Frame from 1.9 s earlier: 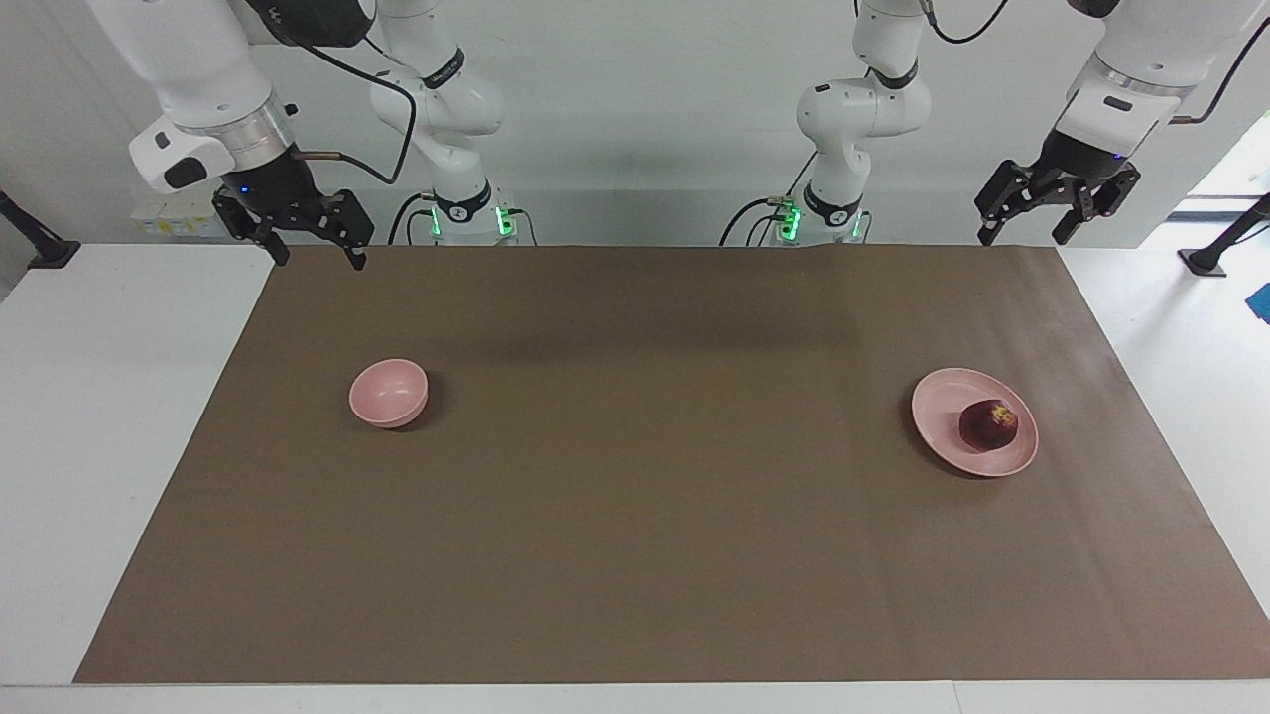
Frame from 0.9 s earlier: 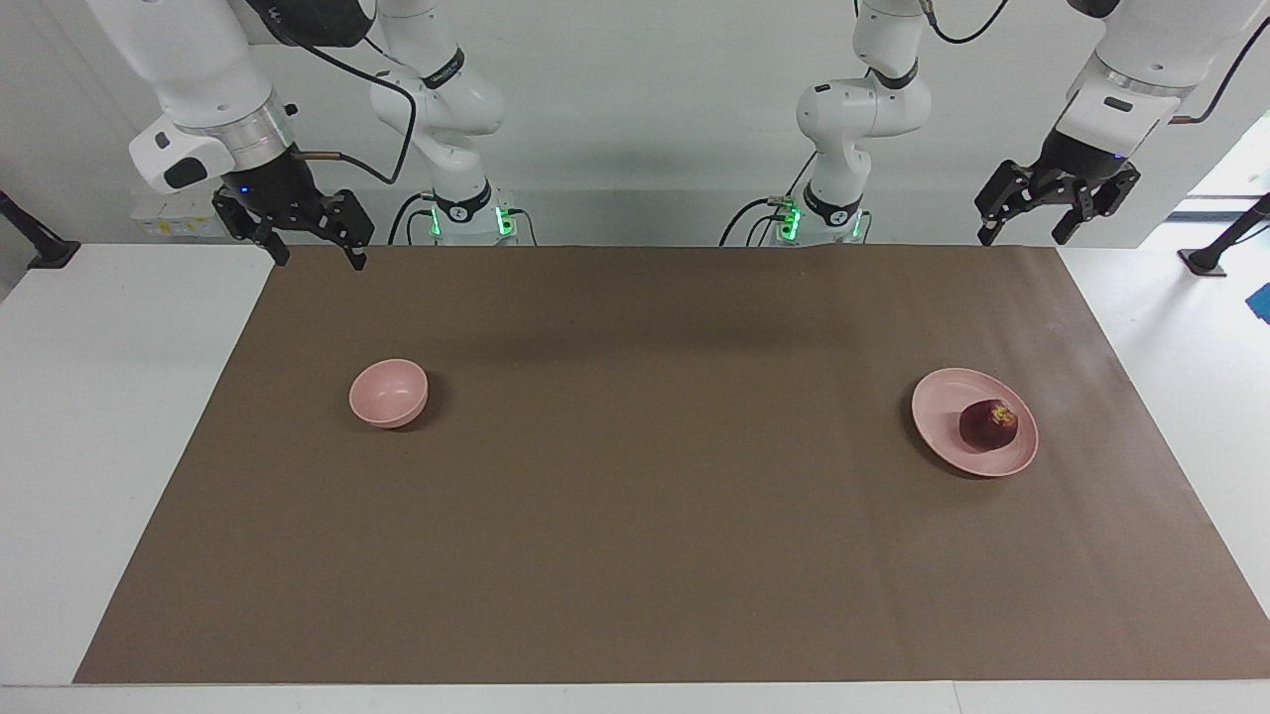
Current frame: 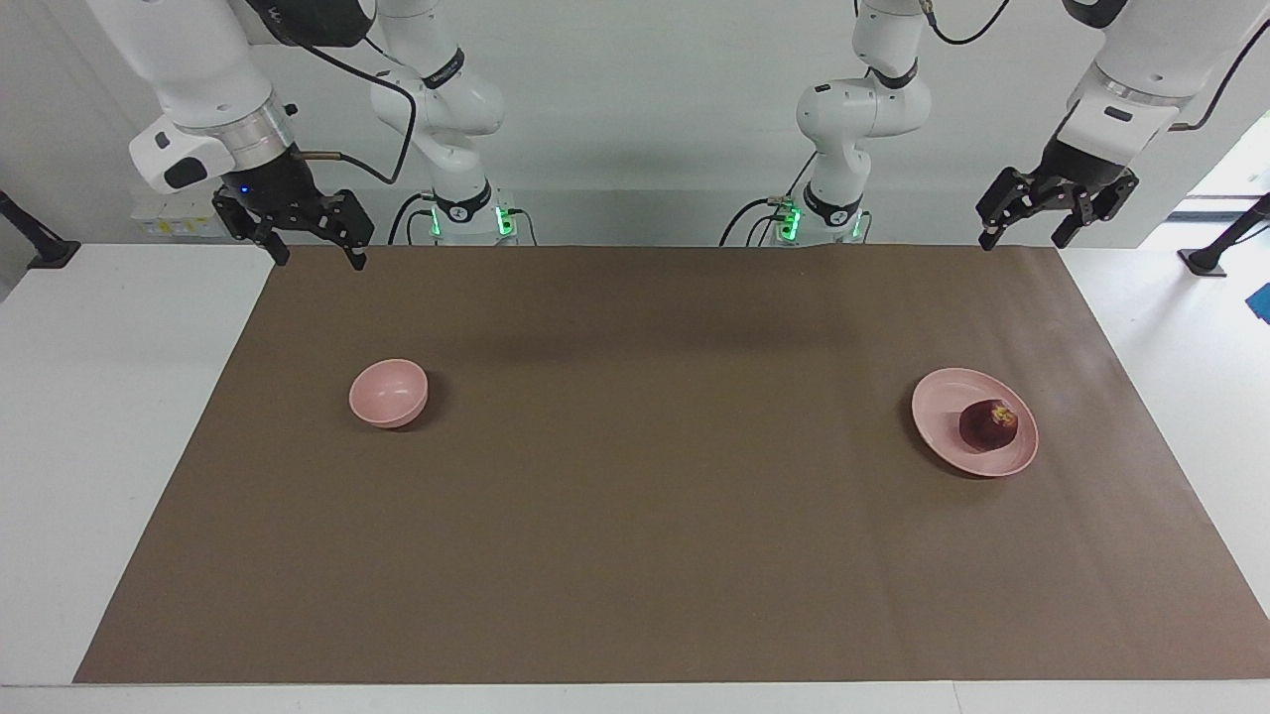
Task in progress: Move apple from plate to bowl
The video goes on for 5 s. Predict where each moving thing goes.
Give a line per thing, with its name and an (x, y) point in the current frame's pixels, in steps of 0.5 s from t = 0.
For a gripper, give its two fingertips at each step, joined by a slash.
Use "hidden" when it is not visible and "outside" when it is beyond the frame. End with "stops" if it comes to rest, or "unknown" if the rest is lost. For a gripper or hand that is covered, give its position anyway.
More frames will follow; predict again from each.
dark red apple: (988, 424) (988, 424) (988, 424) (988, 424) (988, 424) (988, 424) (990, 426) (996, 428) (998, 384) (977, 323) (902, 280)
robot's left gripper: (989, 250)/(1057, 246) (1017, 320)/(1078, 313) (1027, 374)/(1082, 363) (980, 421)/(1028, 410) (978, 431)/(1025, 419) (965, 434)/(1012, 423) (970, 437)/(1006, 430) (975, 437)/(1012, 432) (976, 389)/(1016, 387) (960, 324)/(994, 331) (886, 276)/(913, 293)
robot's right gripper: (287, 260)/(359, 264) (287, 260)/(359, 264) (287, 260)/(359, 265) (287, 261)/(359, 265) (287, 261)/(359, 265) (292, 263)/(364, 267) (319, 259)/(390, 262) (396, 242)/(458, 247) (464, 253)/(517, 255) (525, 242)/(572, 254) (571, 239)/(609, 257)

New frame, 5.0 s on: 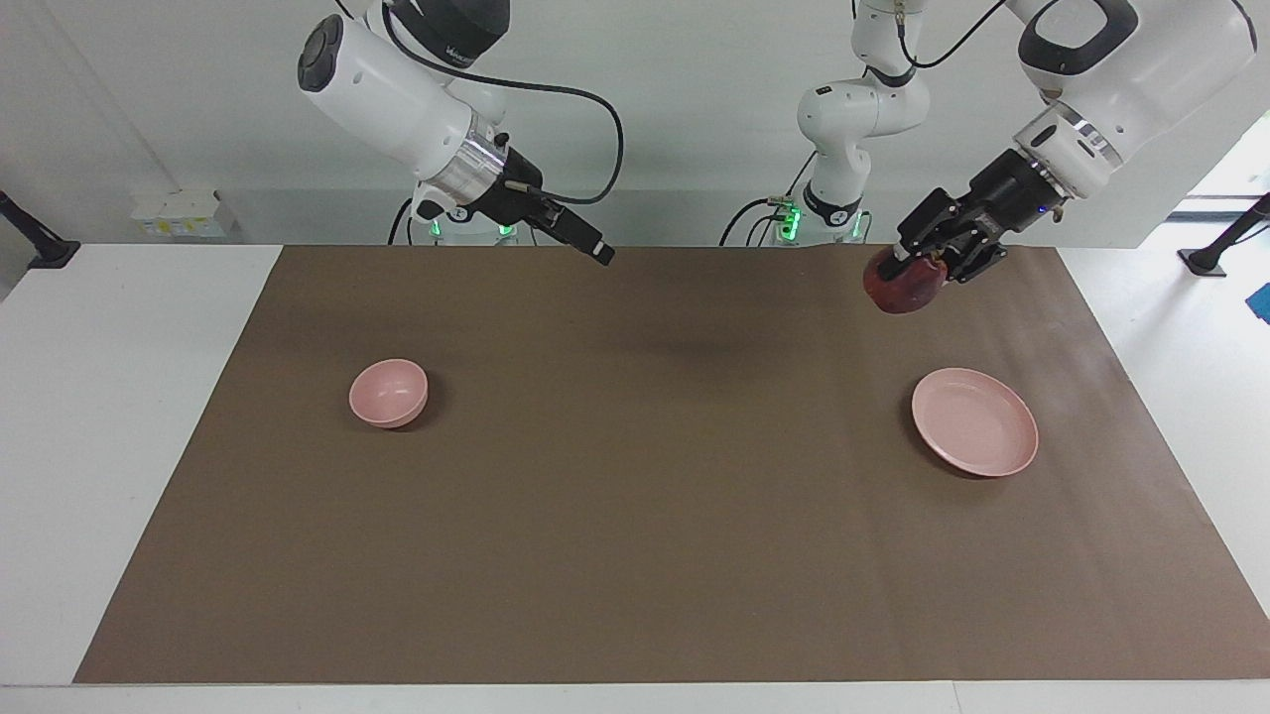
dark red apple: (903, 280) (824, 266) (748, 271) (736, 267) (721, 255) (710, 250) (712, 250) (704, 257) (633, 286) (547, 305) (468, 314)
robot's left gripper: (887, 276)/(914, 294) (810, 259)/(828, 282) (732, 265)/(749, 289) (721, 260)/(739, 284) (703, 244)/(722, 271) (694, 241)/(713, 268) (694, 241)/(714, 269) (694, 226)/(721, 266) (719, 226)/(744, 266) (795, 251)/(838, 277) (874, 279)/(933, 285)
robot's right gripper: (571, 239)/(608, 257) (629, 239)/(658, 267) (680, 230)/(706, 264) (684, 231)/(708, 266) (685, 241)/(707, 277) (702, 237)/(723, 268) (703, 239)/(723, 267) (701, 242)/(722, 270) (630, 271)/(652, 301) (531, 293)/(557, 317) (451, 306)/(491, 324)

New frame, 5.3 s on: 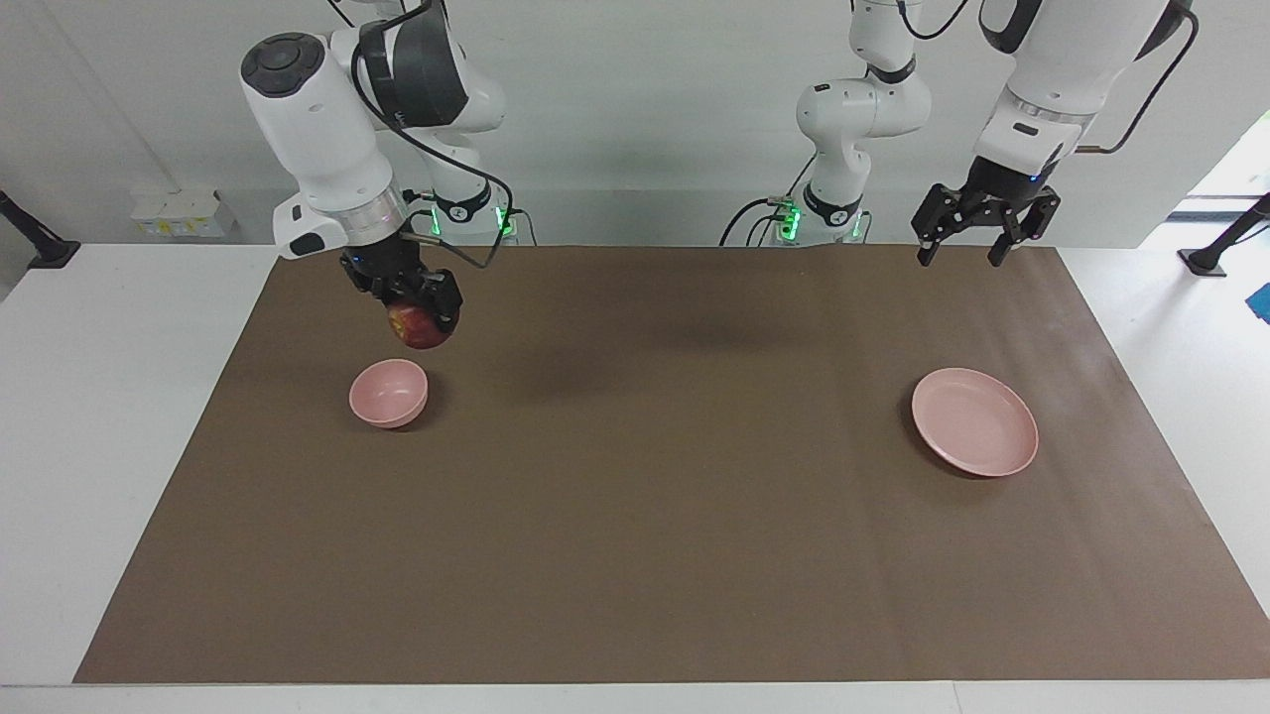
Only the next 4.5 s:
dark red apple: (421, 319) (390, 345) (385, 376) (381, 392) (385, 392) stops
robot's left gripper: (925, 261)/(991, 261) (975, 253)/(1045, 253) (976, 252)/(1045, 253) (946, 254)/(1013, 254) (949, 257)/(1016, 257) (947, 257)/(1014, 256) (959, 255)/(1026, 253) stops
robot's right gripper: (401, 313)/(447, 327) (369, 338)/(412, 352) (369, 369)/(409, 383) (359, 387)/(396, 402) (348, 381)/(395, 400) (319, 377)/(375, 388) (288, 337)/(353, 345) (267, 264)/(336, 273) (284, 262)/(355, 269) (271, 257)/(342, 265)

